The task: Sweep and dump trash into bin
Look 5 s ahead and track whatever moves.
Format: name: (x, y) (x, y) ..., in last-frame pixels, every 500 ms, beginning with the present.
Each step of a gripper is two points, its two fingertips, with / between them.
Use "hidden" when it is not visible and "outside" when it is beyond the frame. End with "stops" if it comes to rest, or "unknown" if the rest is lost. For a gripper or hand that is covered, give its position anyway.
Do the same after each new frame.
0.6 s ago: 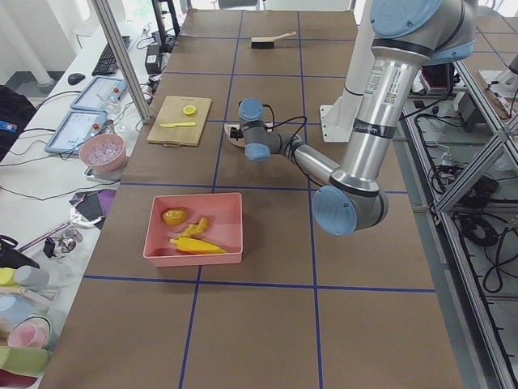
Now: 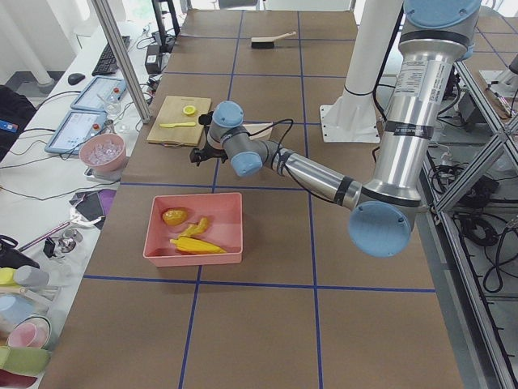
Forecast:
robot's left gripper: (200, 163)/(223, 161) (194, 218)/(217, 206) (219, 264)/(236, 242) (230, 278)/(242, 251) (253, 294)/(259, 264) (255, 289)/(259, 259) (245, 294)/(251, 264) (241, 292)/(248, 263) stops

